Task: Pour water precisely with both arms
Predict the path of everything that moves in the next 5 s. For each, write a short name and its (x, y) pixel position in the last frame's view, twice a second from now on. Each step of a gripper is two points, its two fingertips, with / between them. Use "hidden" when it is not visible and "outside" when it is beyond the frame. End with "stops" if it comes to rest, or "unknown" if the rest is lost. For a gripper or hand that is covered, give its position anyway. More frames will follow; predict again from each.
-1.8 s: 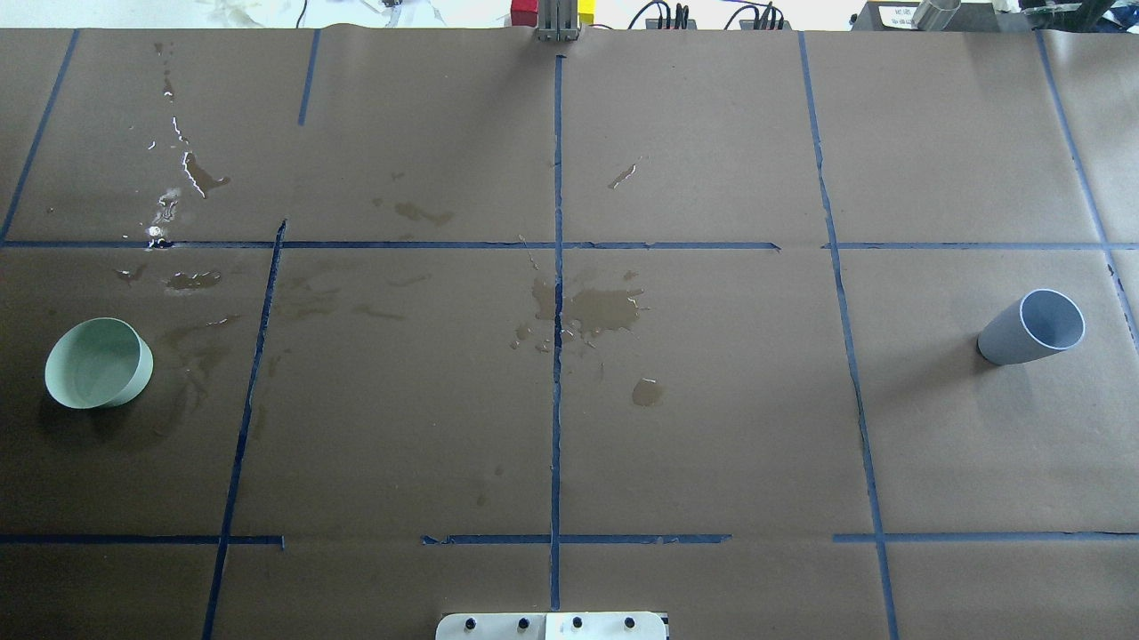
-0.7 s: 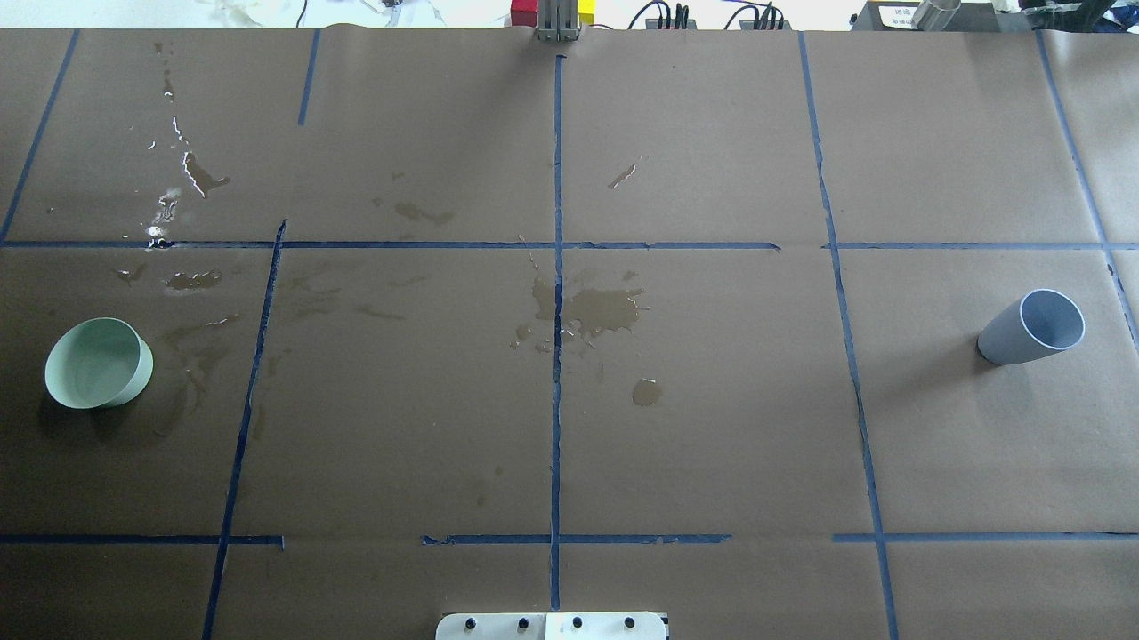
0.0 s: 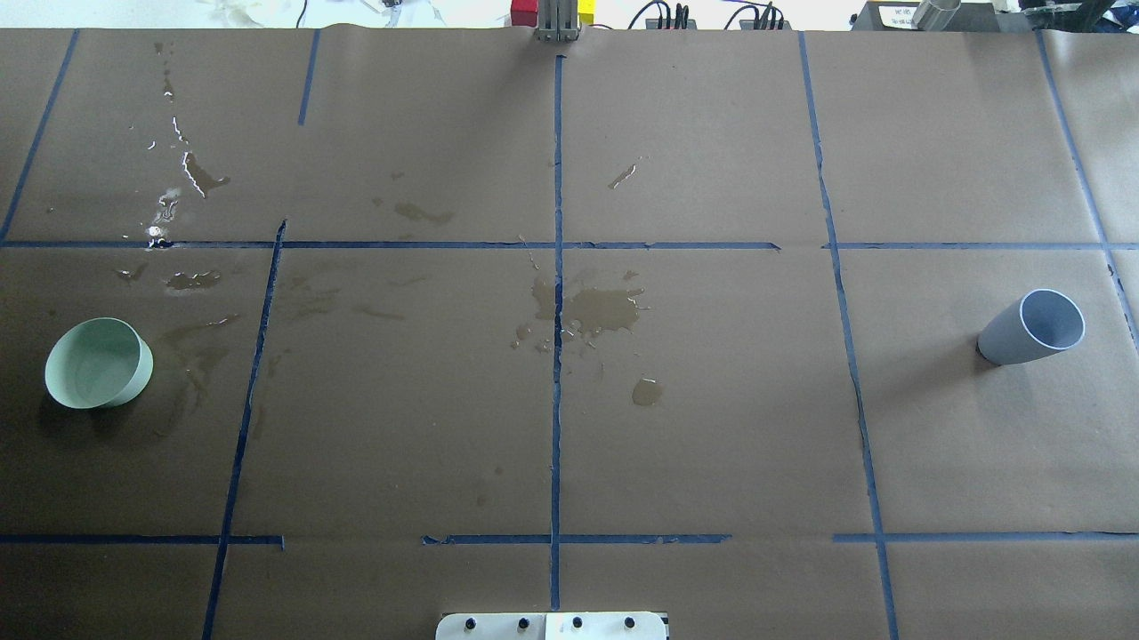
light green bowl: (100, 363) (100, 363) (100, 363) (100, 363) (100, 363) (100, 363) (100, 363) (100, 363) (103, 361) (205, 322) (356, 325)
robot's left gripper: outside outside outside outside outside outside/(17, 348) (1, 359)/(65, 360) (23, 359)/(80, 361) (61, 361)/(62, 361) (142, 317)/(144, 317) (321, 326)/(322, 326)

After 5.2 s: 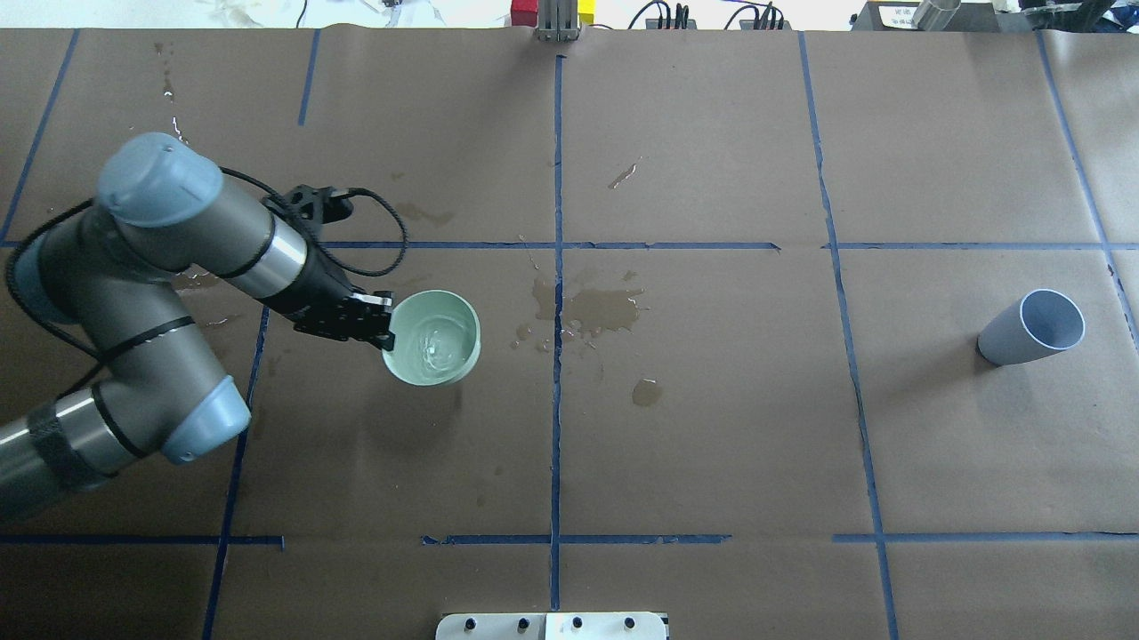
light green bowl: (431, 338) (537, 362) (557, 361) stops
robot's left gripper: (389, 344)/(390, 343) (491, 367)/(492, 367) (518, 364)/(520, 364) (517, 365)/(518, 365) (511, 363)/(517, 362) (461, 353)/(516, 348) (420, 347)/(484, 339) (399, 343)/(464, 334) (392, 335)/(458, 325) stops
robot's right gripper: outside outside outside outside outside outside (1093, 365)/outside (1025, 383)/(1090, 370) (1013, 393)/(1083, 382) (1029, 374)/(1099, 369) (1028, 367)/(1099, 362)

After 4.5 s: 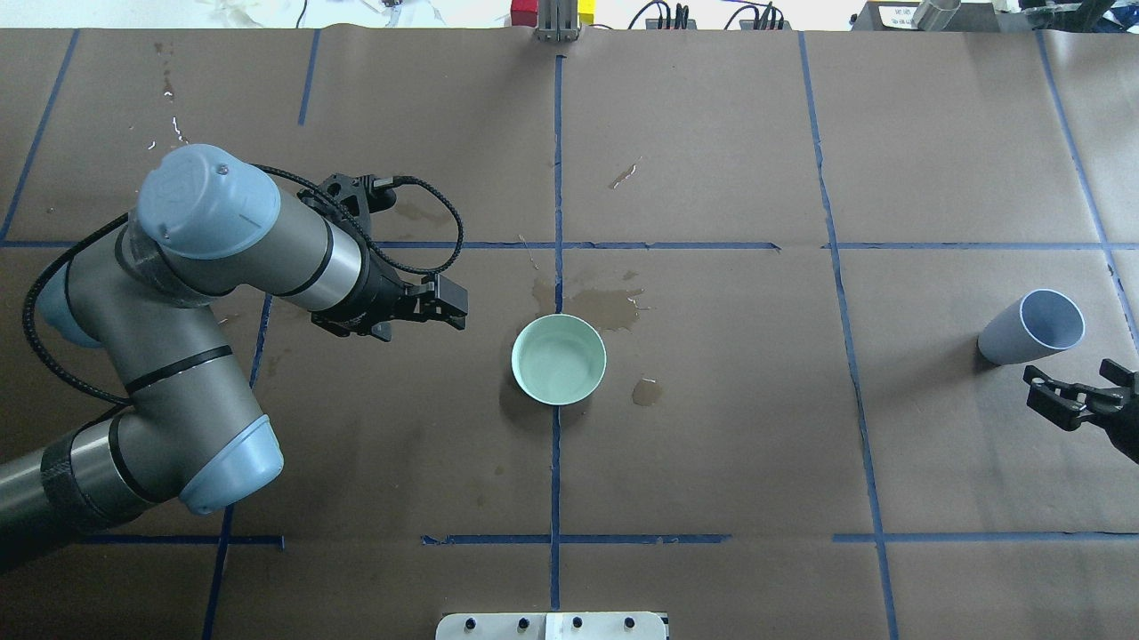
robot's right gripper: (1030, 373)/(1101, 368) (1028, 367)/(1099, 362) (1021, 363)/(1092, 357) (1015, 363)/(1084, 357) (1004, 363)/(1072, 356) (998, 363)/(1065, 357) (997, 363)/(1065, 356) (1005, 354)/(1074, 349) (1000, 349)/(1068, 343) (995, 339)/(1063, 333) (997, 336)/(1066, 330)

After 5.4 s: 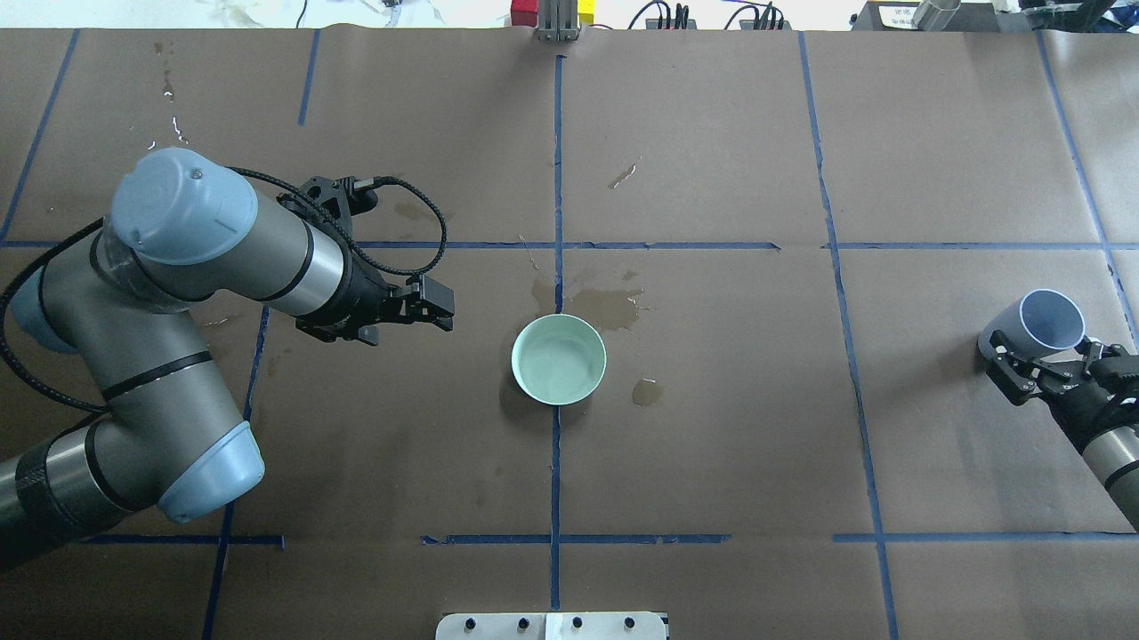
blue-grey cup: (1032, 327) (1034, 327) (1021, 314) (974, 300) (909, 285) (843, 270) (774, 277) (702, 296) (647, 309) (646, 313) (636, 328)
robot's left gripper: (379, 337)/(446, 323) (377, 336)/(444, 322) (376, 336)/(444, 322) (377, 337)/(445, 323) (372, 339)/(439, 324) (352, 336)/(420, 321) (315, 337)/(383, 321) (276, 344)/(345, 332) (258, 348)/(327, 337) stops
robot's right gripper: (998, 336)/(1067, 330) (1000, 333)/(1069, 327) (987, 321)/(1045, 316) (964, 301)/(1023, 292) (915, 283)/(976, 270) (816, 275)/(877, 259) (706, 293)/(766, 274) (658, 324)/(716, 300) (631, 329)/(683, 298) (637, 332)/(681, 297) (627, 344)/(666, 307)

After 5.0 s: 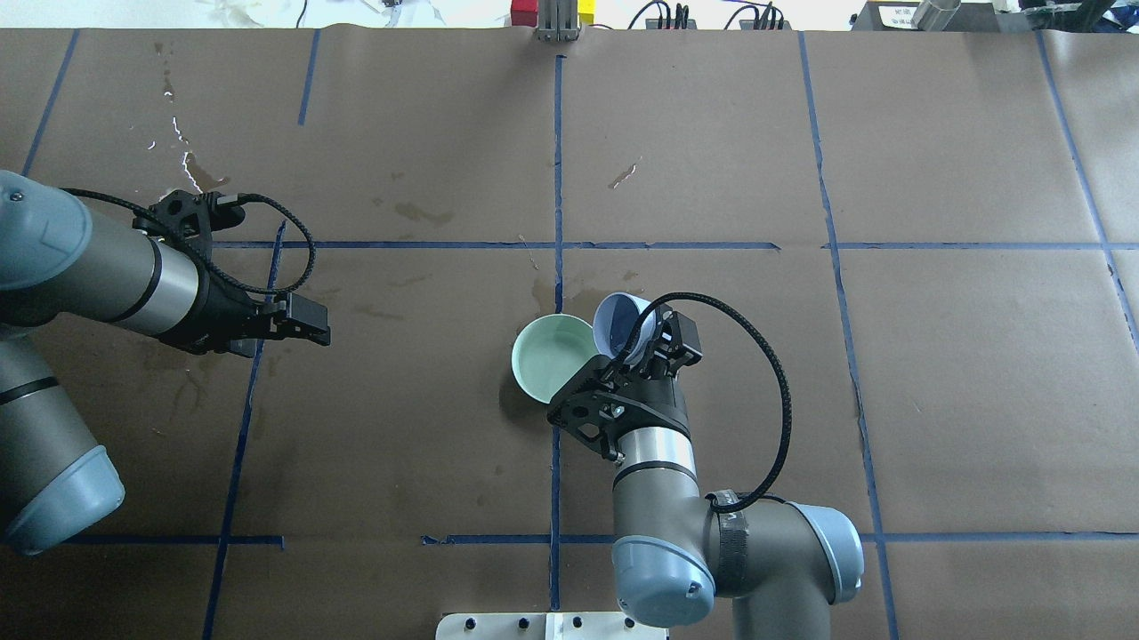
blue-grey cup: (635, 329) (637, 332) (641, 331) (644, 329) (645, 329) (647, 329) (648, 329) (646, 329) (626, 334) (608, 324) (698, 304)
robot's left gripper: (256, 348)/(325, 337) (255, 348)/(325, 337) (255, 348)/(325, 337) (255, 348)/(324, 336) (254, 348)/(324, 336) (254, 348)/(324, 337) (255, 349)/(324, 337) (255, 349)/(324, 337) (256, 348)/(326, 336) (288, 345)/(357, 330) (337, 335)/(404, 321)
robot's right gripper: (626, 344)/(664, 307) (624, 346)/(654, 306) (630, 346)/(655, 305) (633, 343)/(654, 301) (635, 341)/(652, 299) (640, 341)/(653, 300) (641, 344)/(652, 303) (638, 343)/(650, 302) (613, 345)/(643, 307) (588, 339)/(640, 311) (666, 319)/(729, 304)

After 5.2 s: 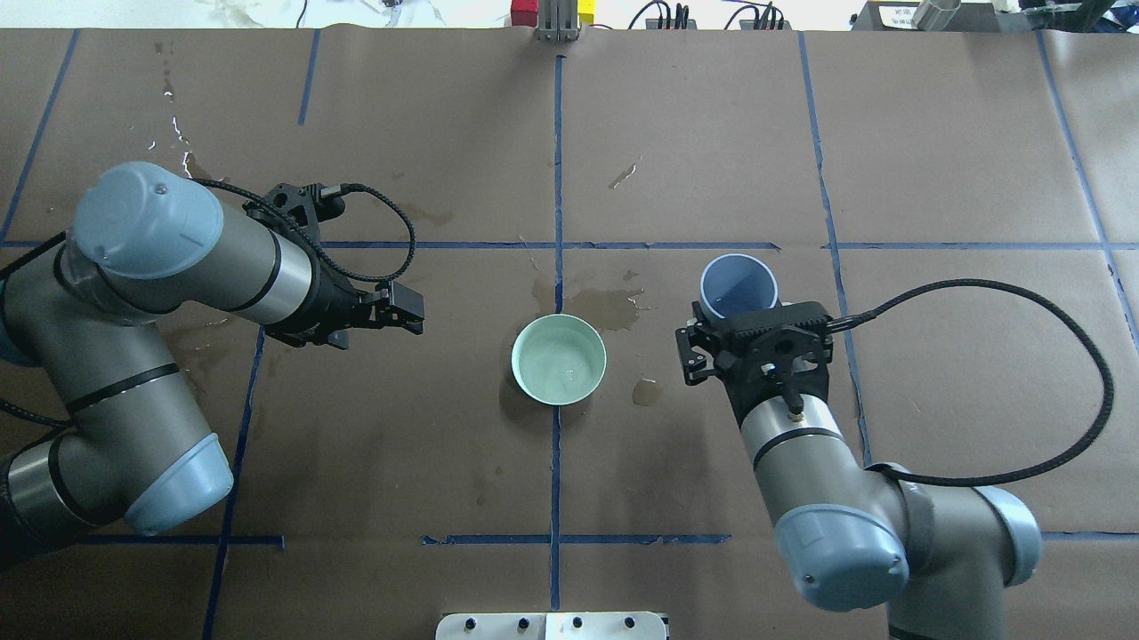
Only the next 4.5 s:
blue-grey cup: (739, 295) (862, 286) (968, 306) (1027, 316) (1035, 314) (1027, 307) stops
robot's left gripper: (350, 340)/(418, 326) (379, 346)/(447, 334) (395, 353)/(463, 343) stops
robot's right gripper: (710, 307)/(775, 296) (820, 299)/(884, 293) (932, 311)/(989, 304) (998, 323)/(1054, 317) (994, 321)/(1049, 315) (990, 309)/(1046, 305) (991, 308)/(1046, 304) (991, 308)/(1047, 304) (989, 315)/(1054, 310) (1002, 328)/(1067, 320)

